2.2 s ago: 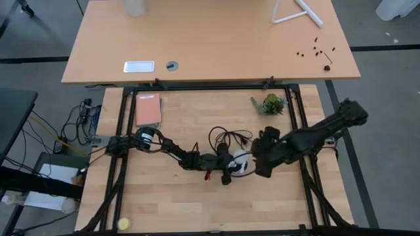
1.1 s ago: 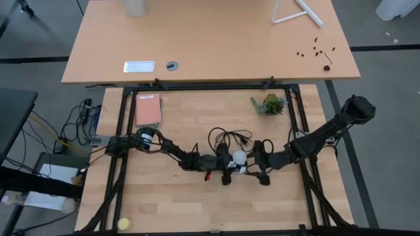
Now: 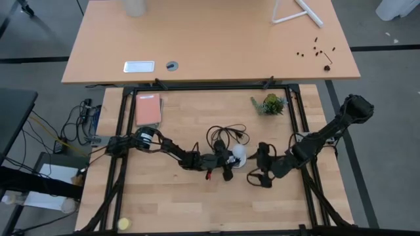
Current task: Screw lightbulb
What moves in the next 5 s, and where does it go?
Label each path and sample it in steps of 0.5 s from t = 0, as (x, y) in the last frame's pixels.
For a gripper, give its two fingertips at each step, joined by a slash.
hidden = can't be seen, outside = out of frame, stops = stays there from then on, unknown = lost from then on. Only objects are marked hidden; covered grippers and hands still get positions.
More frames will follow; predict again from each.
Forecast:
robot's right gripper: (247, 174)/(247, 159) (240, 168)/(240, 153) (247, 174)/(247, 159) (241, 169)/(241, 154) (244, 170)/(245, 155) (244, 178)/(242, 163) (242, 166)/(243, 152) (247, 183)/(244, 168) (246, 165)/(246, 151) (250, 162)/(247, 146) (245, 165)/(238, 149)

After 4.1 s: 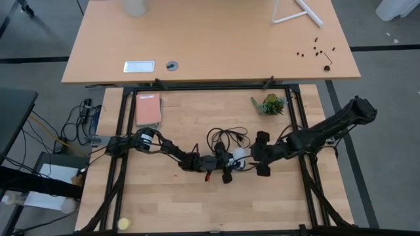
robot's right gripper: (249, 163)/(249, 148) (250, 163)/(246, 147) (245, 167)/(236, 151) (242, 168)/(234, 154) (242, 166)/(236, 157) (239, 165)/(238, 154) (233, 162)/(239, 153) (233, 162)/(239, 151) (230, 164)/(234, 147) (245, 165)/(248, 148) (251, 161)/(246, 145)

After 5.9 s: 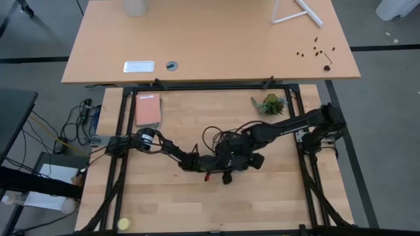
robot's right gripper: (243, 162)/(230, 153) (241, 162)/(233, 155) (240, 164)/(235, 153) (235, 163)/(239, 153) (233, 161)/(239, 153) (237, 164)/(239, 149) (244, 164)/(232, 152) (243, 161)/(231, 153) (242, 162)/(233, 154) (239, 163)/(235, 152) (236, 164)/(239, 153)

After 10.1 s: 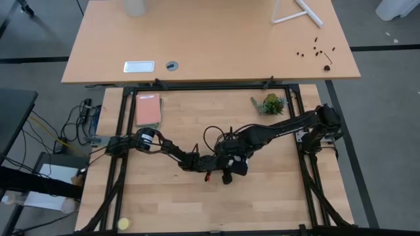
robot's right gripper: (237, 165)/(241, 152) (244, 165)/(235, 152) (241, 164)/(229, 155) (243, 163)/(234, 156) (240, 163)/(238, 152) (234, 161)/(242, 154) (233, 161)/(242, 154) (232, 159)/(238, 147) (248, 155)/(252, 140) (249, 168)/(252, 155) (249, 169)/(250, 157)

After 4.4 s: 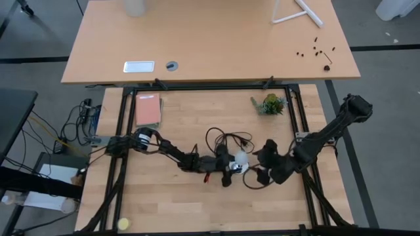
black power cord: (234, 142) (232, 142) (230, 142) (228, 143) (226, 144) (225, 144) (225, 145) (223, 150) (221, 155) (219, 159) (219, 160)
robot's left gripper: (240, 158)/(242, 168) (237, 157)/(239, 168) (236, 157)/(238, 168) (233, 159)/(236, 170) (234, 158)/(238, 170) (231, 158)/(234, 169) (228, 154)/(231, 165) (231, 149)/(230, 162) (233, 149)/(228, 160) (239, 145)/(239, 158) (247, 151)/(245, 164)
robot's right gripper: (249, 167)/(253, 153) (249, 169)/(251, 157) (246, 169)/(248, 156) (240, 172)/(241, 160) (235, 169)/(237, 158) stops

